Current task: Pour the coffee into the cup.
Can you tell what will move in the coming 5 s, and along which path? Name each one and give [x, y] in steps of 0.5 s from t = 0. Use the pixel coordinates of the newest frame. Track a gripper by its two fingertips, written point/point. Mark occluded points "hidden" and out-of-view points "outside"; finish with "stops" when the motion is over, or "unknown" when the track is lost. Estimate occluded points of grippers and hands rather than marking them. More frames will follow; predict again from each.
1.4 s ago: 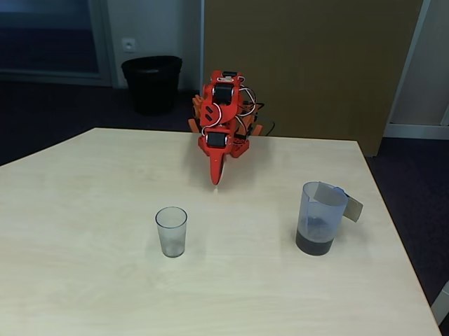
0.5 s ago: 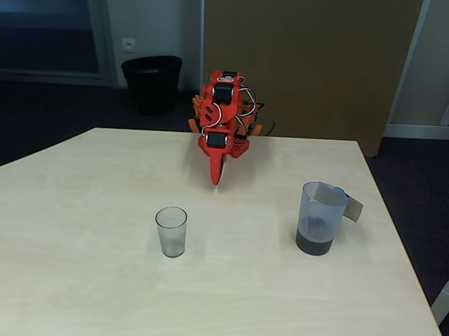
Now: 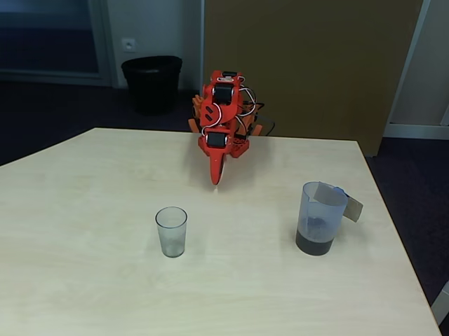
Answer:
gripper: [216, 185]/[216, 185] [216, 185]/[216, 185] [250, 184]/[250, 184] [270, 181]/[270, 181] [289, 169]/[289, 169] [291, 172]/[289, 173] [310, 175]/[304, 178] [323, 177]/[312, 184] [336, 186]/[326, 193] [345, 199]/[334, 206] [350, 205]/[340, 212]

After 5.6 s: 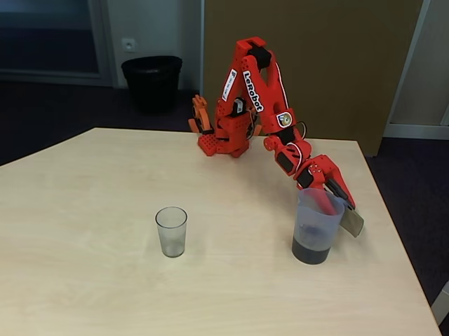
translucent blue pitcher: [321, 225] [321, 226] [327, 227] [312, 222] [284, 211] [273, 207] [266, 206] [263, 204] [258, 201] [240, 198] [234, 204]
gripper: [356, 213]/[346, 220] [357, 216]/[349, 221] [353, 217]/[353, 217] [337, 221]/[336, 221] [302, 211]/[301, 212] [290, 207]/[289, 207] [293, 202]/[293, 202] [299, 198]/[298, 198] [296, 194]/[295, 194] [280, 192]/[279, 192] [278, 197]/[277, 197]

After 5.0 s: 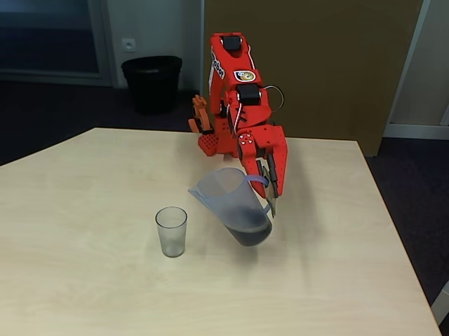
translucent blue pitcher: [234, 204] [229, 207] [224, 211] [222, 214] [222, 215] [220, 216] [224, 216] [229, 213] [225, 213] [226, 210] [223, 208]
gripper: [278, 197]/[277, 197] [269, 196]/[268, 196] [260, 195]/[259, 196] [255, 195]/[254, 196] [249, 196]/[248, 196] [244, 195]/[243, 195] [244, 193]/[244, 194] [244, 188]/[244, 188] [240, 186]/[239, 187] [239, 183]/[238, 184] [235, 182]/[234, 182]

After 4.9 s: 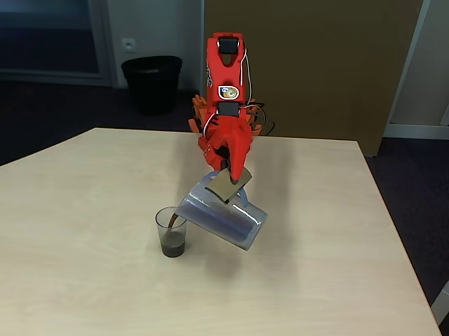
translucent blue pitcher: [223, 209] [224, 208] [225, 207] [225, 206] [219, 210] [220, 214] [254, 215] [299, 216] [312, 209] [323, 205] [320, 211]
gripper: [234, 182]/[234, 182] [235, 180]/[235, 180] [234, 179]/[234, 180] [235, 179]/[234, 180] [235, 186]/[234, 186] [244, 191]/[243, 191] [303, 207]/[302, 207] [338, 204]/[337, 204] [348, 190]/[348, 190] [346, 193]/[346, 193] [345, 202]/[344, 203]

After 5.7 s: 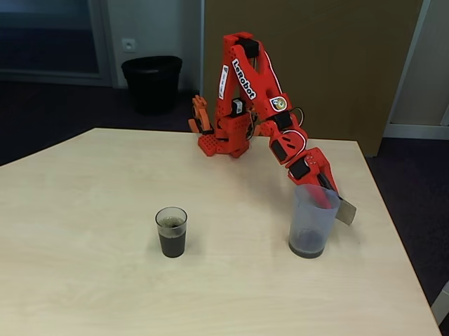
gripper: [341, 208]/[337, 210] [340, 208]/[333, 212] [338, 202]/[332, 205] [328, 190]/[322, 193] [298, 178]/[298, 178] [245, 196]/[245, 196] [225, 190]/[225, 190] [221, 186]/[221, 186] [225, 186]/[225, 186] [229, 186]/[229, 187] [229, 186]/[229, 186]

